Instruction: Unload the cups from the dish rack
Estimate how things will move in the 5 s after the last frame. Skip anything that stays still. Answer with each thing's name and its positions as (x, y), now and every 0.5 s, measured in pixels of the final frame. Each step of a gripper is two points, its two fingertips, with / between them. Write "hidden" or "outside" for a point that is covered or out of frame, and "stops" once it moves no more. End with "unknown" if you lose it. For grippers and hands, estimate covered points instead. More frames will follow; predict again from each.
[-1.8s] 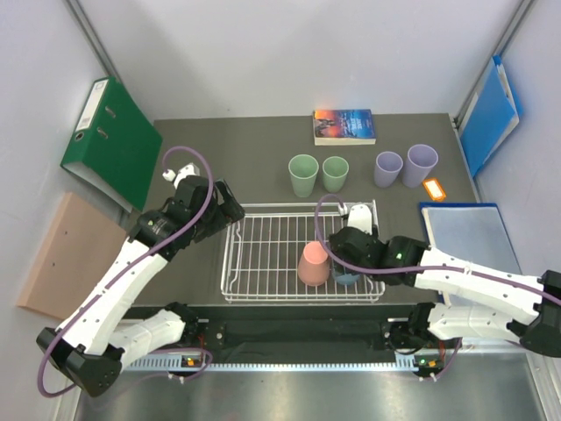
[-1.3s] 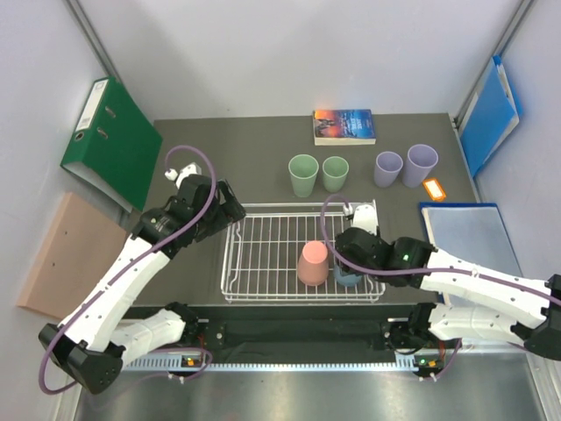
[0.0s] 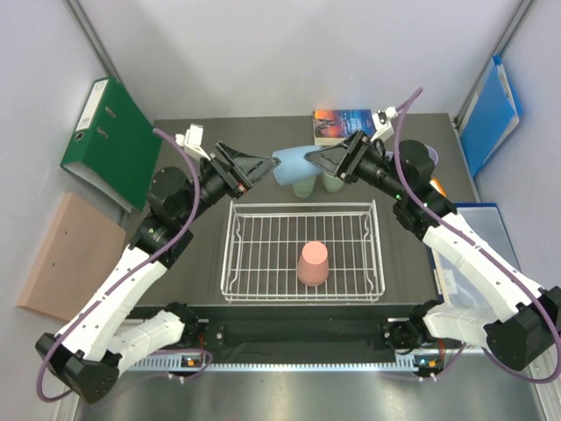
blue cup: (296, 165) (292, 168) (288, 171) (282, 168) (262, 152) (245, 156) (243, 169) (250, 175) (255, 178) stops
robot's left gripper: (268, 168)/(278, 158) (274, 167)/(280, 159) (280, 168)/(280, 166) (278, 164)/(278, 164) (268, 123)/(268, 123) (251, 151)/(252, 151) (255, 163)/(255, 163) (260, 171)/(260, 171) (266, 175)/(267, 175) (261, 177)/(268, 176) (248, 159)/(274, 152)
robot's right gripper: (308, 156)/(316, 159) (305, 152)/(308, 155) (301, 163)/(303, 166) (303, 171)/(310, 175) (352, 153)/(378, 159) (388, 186)/(423, 194) (385, 193)/(420, 200) (378, 197)/(412, 204) (376, 201)/(410, 208) stops

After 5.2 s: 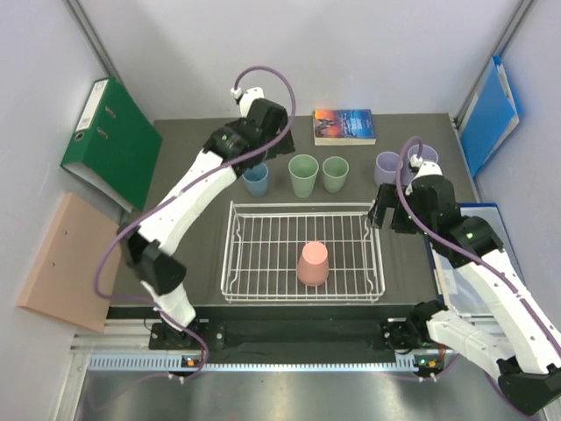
pink cup: (313, 263) (313, 263) (313, 263) (313, 264) (314, 259) (324, 227) (324, 212) (316, 208) (315, 208) (291, 175) (215, 146)
robot's left gripper: (252, 152)/(284, 144) (252, 218)/(288, 210) (240, 233)/(275, 221) (243, 233)/(279, 222) (246, 232)/(281, 222) (251, 232)/(284, 222) (262, 207)/(282, 196) (301, 212)/(318, 207) (315, 209)/(316, 208) (295, 177)/(297, 177) (221, 141)/(223, 140)
robot's right gripper: (370, 214)/(404, 217) (324, 254)/(354, 240) (304, 254)/(334, 240) (300, 258)/(324, 246) (306, 258)/(326, 249) (348, 199)/(367, 199) (333, 201)/(340, 204) (332, 193)/(335, 195) (334, 195)/(336, 198) (349, 189)/(372, 195) (378, 210)/(411, 216)

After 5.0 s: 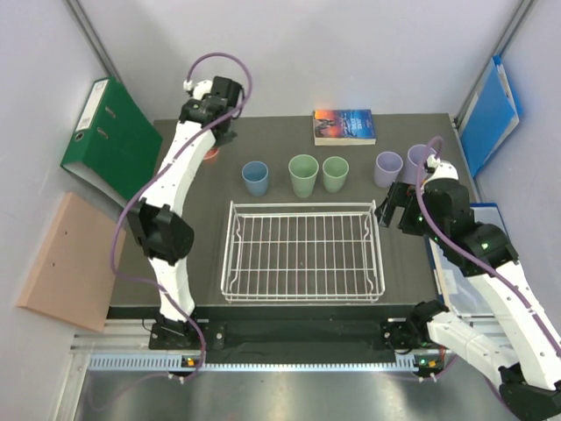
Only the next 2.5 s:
pink cup: (208, 143) (217, 166) (222, 176) (225, 179) stops
robot's left gripper: (217, 144)/(219, 143) (228, 162)/(230, 161) (234, 173)/(236, 172) (234, 177)/(239, 174) (223, 171)/(243, 163) (214, 147)/(236, 136)

